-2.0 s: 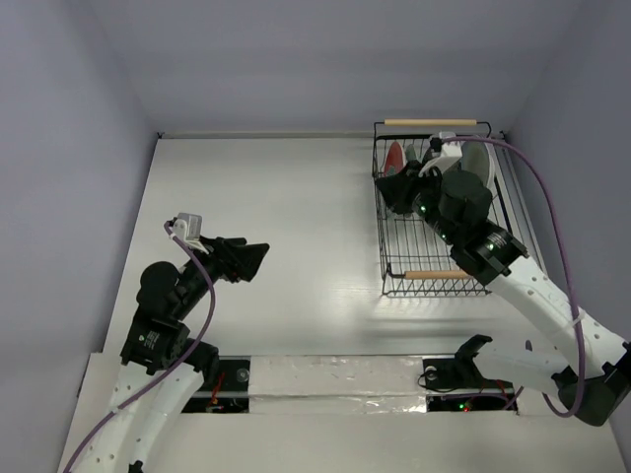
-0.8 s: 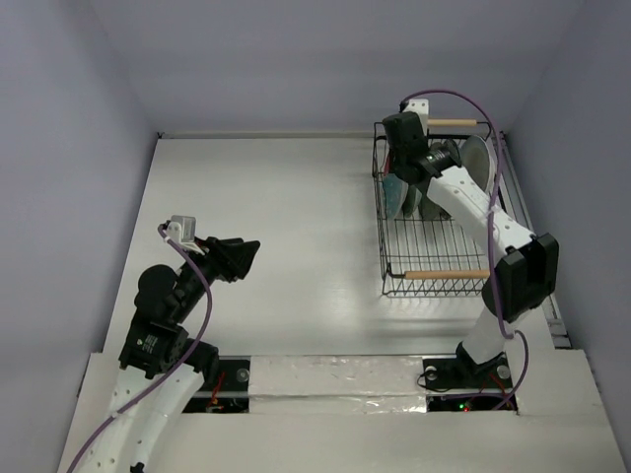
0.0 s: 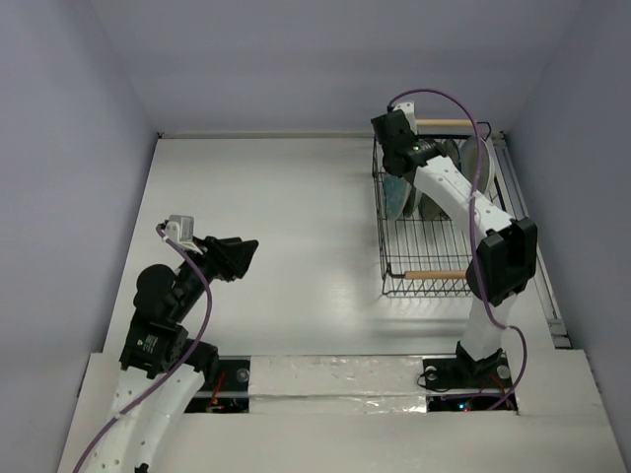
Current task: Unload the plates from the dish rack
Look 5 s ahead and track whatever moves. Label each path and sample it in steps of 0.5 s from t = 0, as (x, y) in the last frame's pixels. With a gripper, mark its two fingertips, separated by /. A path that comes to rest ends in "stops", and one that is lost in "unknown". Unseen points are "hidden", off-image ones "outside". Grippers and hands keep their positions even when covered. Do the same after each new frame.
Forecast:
red plate with teal flower: (396, 180) (397, 177) (415, 133) (289, 180) (253, 222) stops
mint green plate with flower: (411, 180) (411, 180) (411, 180) (411, 180) (411, 180) (411, 180) (411, 180) (411, 180) (411, 180) (415, 177) (403, 159)
left gripper: (258, 241)/(241, 238) (258, 241)/(241, 238) (257, 241)/(240, 238) (254, 240)/(236, 237) (252, 240)/(235, 237) stops
right gripper: (393, 170)/(399, 171) (393, 168)/(399, 169) (438, 148)/(442, 153) (320, 166)/(325, 172) (276, 205)/(281, 210) (271, 207)/(278, 212) (277, 209)/(295, 213) (415, 151)/(430, 161) (401, 177)/(419, 180) (411, 172)/(417, 173) (407, 157)/(413, 159)

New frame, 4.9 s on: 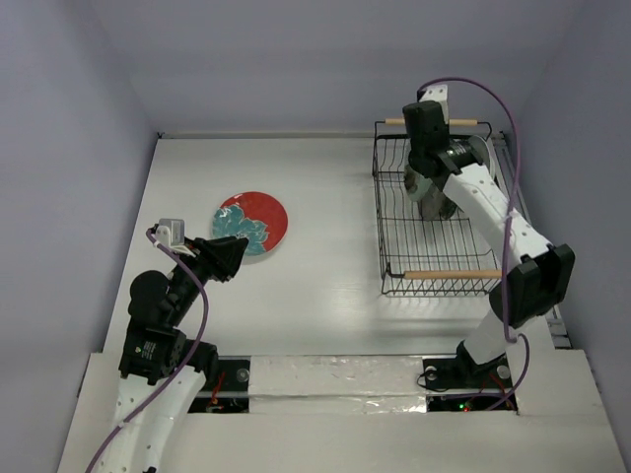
mint green plate with flower: (420, 164) (338, 141) (264, 218) (256, 223) stops
gray reindeer plate: (433, 181) (433, 181) (433, 181) (433, 181) (433, 181) (433, 181) (433, 181) (433, 181) (433, 181) (432, 183) (430, 166)
right gripper: (417, 162)/(423, 163) (369, 137)/(374, 143) (288, 206)/(294, 210) (279, 212)/(284, 216) (273, 217)/(291, 221) (347, 188)/(358, 199) (401, 184)/(412, 192) (427, 189)/(440, 193) (430, 188)/(439, 191) (428, 189)/(434, 191) (433, 184)/(439, 188)

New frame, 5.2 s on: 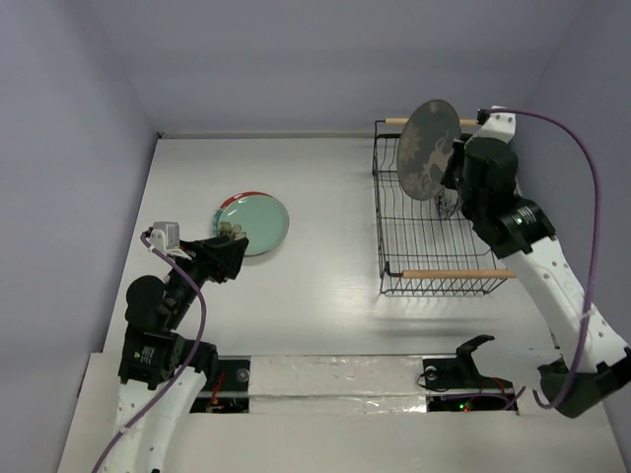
gray reindeer plate: (429, 150) (297, 179) (259, 216) (255, 221) stops
plate with blue floral rim: (449, 178) (449, 178) (449, 178) (449, 178) (449, 178) (449, 178) (449, 178) (449, 178) (447, 177) (441, 168) (378, 161)
right gripper: (441, 180)/(446, 185) (324, 181)/(330, 187) (284, 214)/(290, 218) (274, 218)/(289, 225) (286, 215)/(301, 225) (334, 205)/(342, 215) (389, 194)/(402, 200) (434, 185)/(447, 188) (435, 182)/(444, 184) (437, 174)/(443, 177) (403, 170)/(407, 176)

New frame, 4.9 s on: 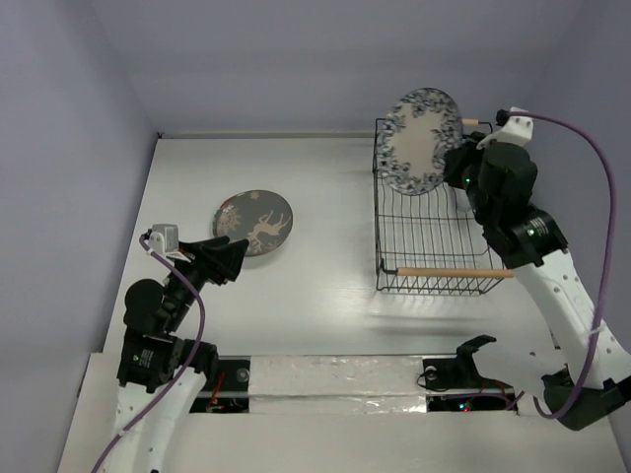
plate with blue floral rim: (420, 142) (266, 214) (252, 218) stops
plain white plate: (473, 173) (473, 173) (473, 173) (473, 173) (473, 173) (473, 173) (473, 173) (475, 173) hidden hidden (389, 183)
right gripper: (444, 156)/(447, 164) (293, 207)/(299, 211) (277, 215)/(283, 219) (270, 216)/(291, 225) (306, 208)/(322, 216) (422, 177)/(435, 187) (455, 190)/(470, 194) (464, 192)/(474, 194) (460, 190)/(466, 192) (456, 191)/(462, 194) (413, 154)/(417, 161)

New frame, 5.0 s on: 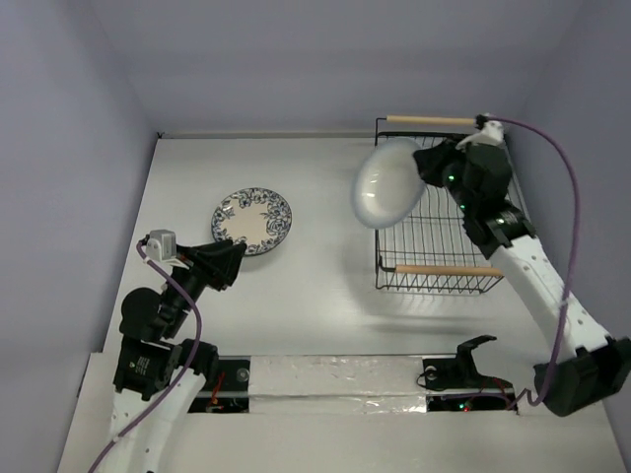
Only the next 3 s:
plain white plate: (389, 183) (280, 221) (261, 222) (250, 221) stops
left gripper: (246, 244)/(233, 240) (245, 240)/(230, 237) (245, 239)/(230, 237) (245, 239)/(230, 237) (249, 239)/(226, 236) (248, 237)/(220, 234) (246, 235)/(217, 233)
right gripper: (413, 154)/(417, 161) (295, 190)/(300, 195) (280, 196)/(285, 200) (266, 194)/(272, 198) (260, 185)/(283, 200) (344, 173)/(354, 200) (425, 183)/(430, 223)

